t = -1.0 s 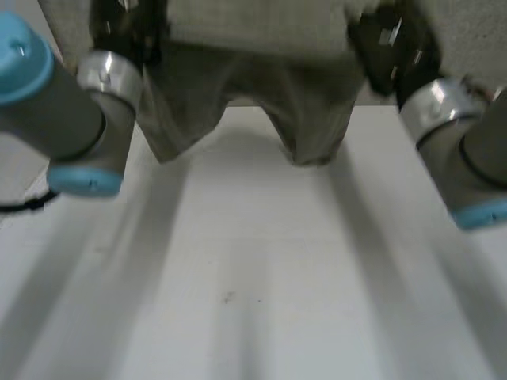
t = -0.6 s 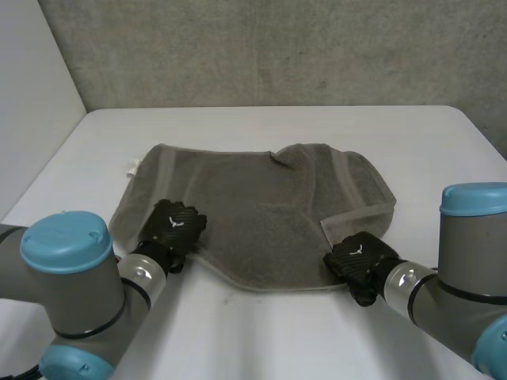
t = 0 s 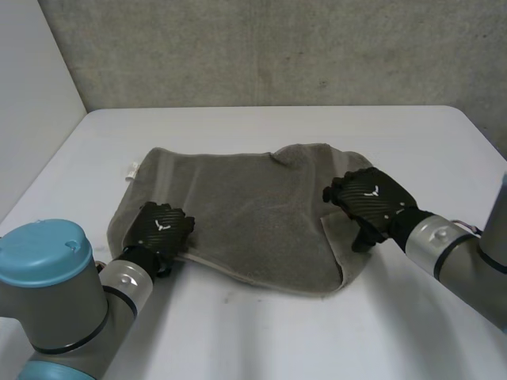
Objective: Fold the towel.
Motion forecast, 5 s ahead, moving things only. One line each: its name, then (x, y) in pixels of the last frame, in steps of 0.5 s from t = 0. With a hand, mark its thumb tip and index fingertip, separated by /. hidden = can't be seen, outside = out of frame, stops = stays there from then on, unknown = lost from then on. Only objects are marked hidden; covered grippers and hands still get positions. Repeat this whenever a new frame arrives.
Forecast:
gray towel: (249, 215) (249, 215) (250, 214) (249, 212) (260, 205) (264, 209) (268, 211) (261, 74) (263, 132) (270, 207) (274, 222)
left robot hand: (181, 244)/(192, 226) (181, 241)/(190, 223) (181, 241)/(190, 223) (176, 237)/(186, 220) (157, 231)/(167, 212) (138, 230)/(148, 212) (127, 260)/(139, 246) outside (151, 219)/(161, 203) (143, 232)/(153, 216) (129, 252)/(140, 236)
right robot hand: (356, 248)/(326, 198) (346, 236)/(318, 201) (334, 231)/(319, 217) (370, 221)/(358, 204) (426, 215)/(416, 199) (440, 223)/(431, 208) (459, 272)/(436, 249) outside (406, 241)/(392, 222) (424, 244)/(411, 223) (442, 259)/(427, 239)

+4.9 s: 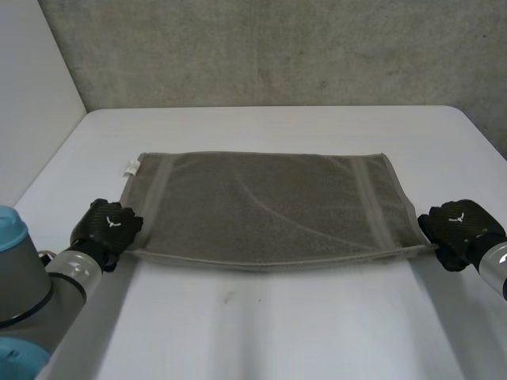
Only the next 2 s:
gray towel: (273, 210) (277, 269) (274, 226) (274, 220) (274, 220)
left robot hand: (130, 240)/(140, 224) (126, 299)/(138, 283) (151, 186)/(159, 176) (169, 176)/(187, 152) (141, 193)/(165, 118)
right robot hand: (435, 245)/(421, 225) (469, 315)/(449, 294) (421, 190)/(410, 177) (416, 161)/(402, 132) (436, 240)/(414, 180)

